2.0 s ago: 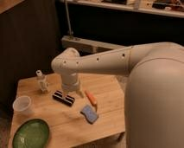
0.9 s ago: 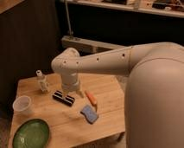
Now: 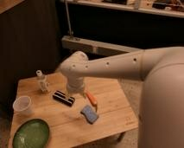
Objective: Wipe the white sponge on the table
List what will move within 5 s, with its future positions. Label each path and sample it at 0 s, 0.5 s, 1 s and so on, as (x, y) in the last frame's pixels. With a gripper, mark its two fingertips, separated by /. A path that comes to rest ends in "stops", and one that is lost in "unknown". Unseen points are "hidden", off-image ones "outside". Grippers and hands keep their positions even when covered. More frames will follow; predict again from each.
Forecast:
robot's right gripper: (66, 98)/(84, 96) (79, 98)/(95, 95) (79, 98)/(95, 95) (80, 100)/(96, 98) (84, 107)/(100, 103) (83, 113)/(97, 109) (83, 113)/(98, 108) (86, 110)/(99, 106) (85, 112)/(97, 108) (87, 112)/(93, 110) (87, 113)/(92, 111)

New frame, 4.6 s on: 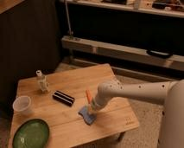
blue sponge: (87, 115) (87, 116) (86, 117) (86, 117) (86, 117) (86, 117) (82, 121) (81, 122) stops
orange toy carrot: (89, 98) (89, 98) (89, 98) (89, 98) (89, 98) (89, 99) hidden hidden (86, 102) hidden hidden
robot's right gripper: (87, 112)/(93, 110) (87, 113)/(92, 111) (83, 114)/(96, 109) (82, 116)/(97, 109) (80, 117)/(94, 108) (76, 120)/(90, 110) (80, 120)/(87, 114) (80, 119)/(87, 115) (82, 119)/(85, 116) (83, 118)/(84, 117) (84, 116)/(85, 116)

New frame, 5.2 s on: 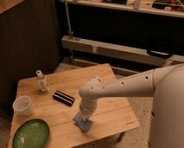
blue sponge: (83, 122) (85, 129) (83, 127) (81, 124) (79, 122) (81, 119) (86, 113) (89, 115) (91, 124) (92, 133) (81, 129)
robot's right gripper: (85, 118)/(86, 117) (85, 123)/(86, 123) (84, 123)/(85, 123) (81, 122)/(82, 121) (80, 117)/(81, 117) (81, 116)/(82, 115) (86, 106)/(87, 105) (92, 107)/(93, 107) (100, 113)/(101, 112) (93, 126)/(94, 125) (82, 122)/(83, 122)

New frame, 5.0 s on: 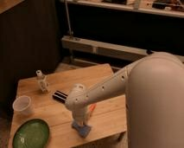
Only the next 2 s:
blue sponge: (81, 129) (80, 120) (81, 118) (85, 110) (88, 108)
orange toy carrot: (91, 110) (88, 103) (88, 101) hidden hidden
robot's right gripper: (82, 122)/(83, 122) (81, 115)/(82, 114) (81, 113)/(82, 112) (85, 105)/(86, 104) (89, 103)/(90, 103)

